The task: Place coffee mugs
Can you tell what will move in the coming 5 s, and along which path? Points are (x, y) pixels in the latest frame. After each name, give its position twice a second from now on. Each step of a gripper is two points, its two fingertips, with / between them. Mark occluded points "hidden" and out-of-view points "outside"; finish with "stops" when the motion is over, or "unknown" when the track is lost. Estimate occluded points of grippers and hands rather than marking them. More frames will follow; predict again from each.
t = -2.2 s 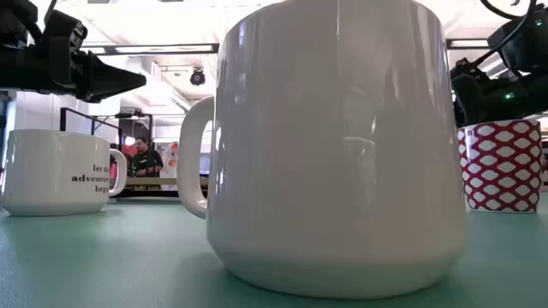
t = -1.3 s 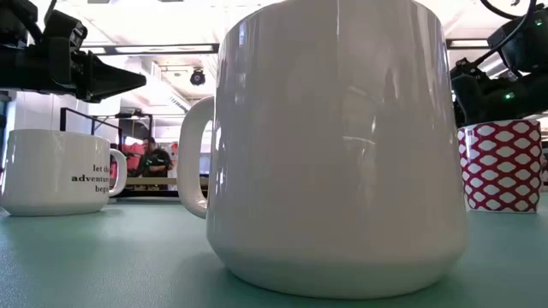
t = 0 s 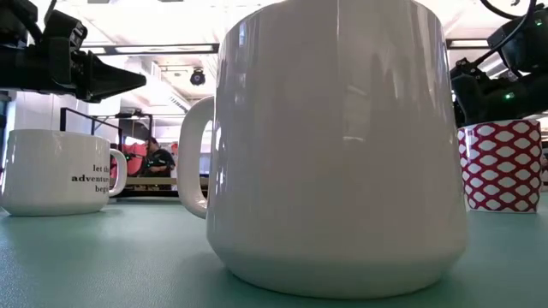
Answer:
robot's left gripper: (147, 83)/(146, 82) (147, 83)/(146, 81) (147, 83)/(146, 81) (147, 83)/(146, 81) (147, 83)/(146, 81) (143, 48)/(143, 45) (148, 58)/(147, 55) (156, 84)/(157, 81) (153, 88)/(154, 82) (130, 101)/(131, 95) (85, 120)/(85, 117)

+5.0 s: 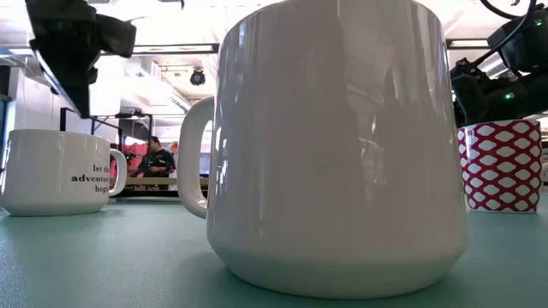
white mug with black lettering: (58, 173) (58, 173) (61, 172) (64, 172) (64, 173) (64, 174) (64, 174) (64, 174) (88, 163) (133, 141) (151, 140)
robot's left gripper: (85, 120)/(85, 117) (73, 143)/(72, 144) (74, 158)/(73, 160) (90, 139)/(87, 138) (79, 147)/(73, 148) (91, 150)/(86, 152) (100, 137)/(95, 138) (87, 159)/(81, 161) (99, 149)/(99, 149) (144, 122)/(144, 122) (139, 128)/(139, 128)

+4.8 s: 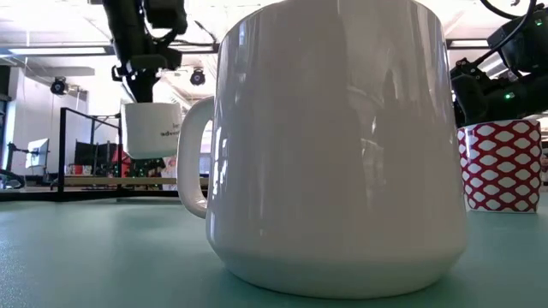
white mug with black lettering: (152, 130) (149, 154) (152, 155) stops
robot's left gripper: (148, 119)/(148, 119) (138, 143)/(139, 143) (141, 145)/(143, 146) (145, 134)/(147, 135) (148, 144)/(149, 144) (146, 150)/(146, 150) (138, 149)/(138, 149) (139, 151)/(139, 151) (136, 146)/(142, 147) (163, 126)/(165, 128) (173, 134)/(171, 135)

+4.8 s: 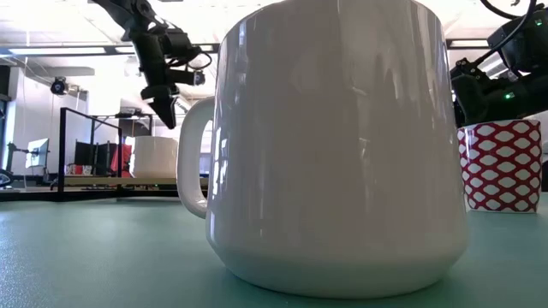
white mug with black lettering: (154, 157) (153, 157) (152, 157) (152, 157) (152, 157) (152, 157) (156, 157) (158, 157) (145, 157) stops
robot's left gripper: (174, 128)/(172, 129) (173, 143)/(171, 144) (174, 145)/(173, 147) (172, 139)/(170, 141) (178, 141)/(176, 143) (171, 143)/(170, 145) (164, 150)/(163, 151) (154, 150)/(155, 151) (139, 147)/(139, 147) (134, 146)/(136, 147) (140, 131)/(145, 132)

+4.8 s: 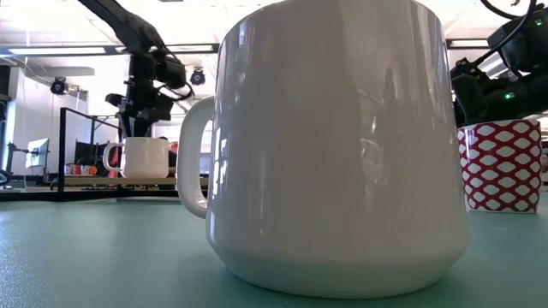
white mug with black lettering: (142, 157) (142, 157) (141, 157) (139, 157) (131, 156) (126, 158) stops
robot's left gripper: (131, 142)/(136, 144) (146, 133)/(149, 134) (149, 147)/(151, 147) (146, 151)/(146, 151) (139, 150)/(140, 151) (136, 152)/(137, 153) (134, 153)/(136, 154) (137, 142)/(141, 144) (146, 124)/(149, 123) (135, 115)/(139, 112) (5, 94)/(17, 85)

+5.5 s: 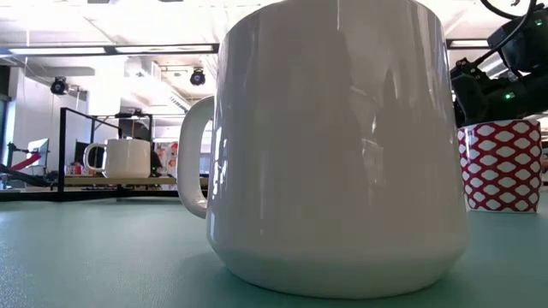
green patterned mug: hidden hidden hidden (16, 115) (60, 124) (96, 133) (97, 141) (97, 145) (95, 149) stops
robot's left gripper: outside outside outside (30, 73)/(30, 73) (101, 98)/(102, 98) (110, 121)/(111, 121) (110, 132)/(111, 132) (109, 135)/(111, 135) (107, 141)/(108, 141) stops

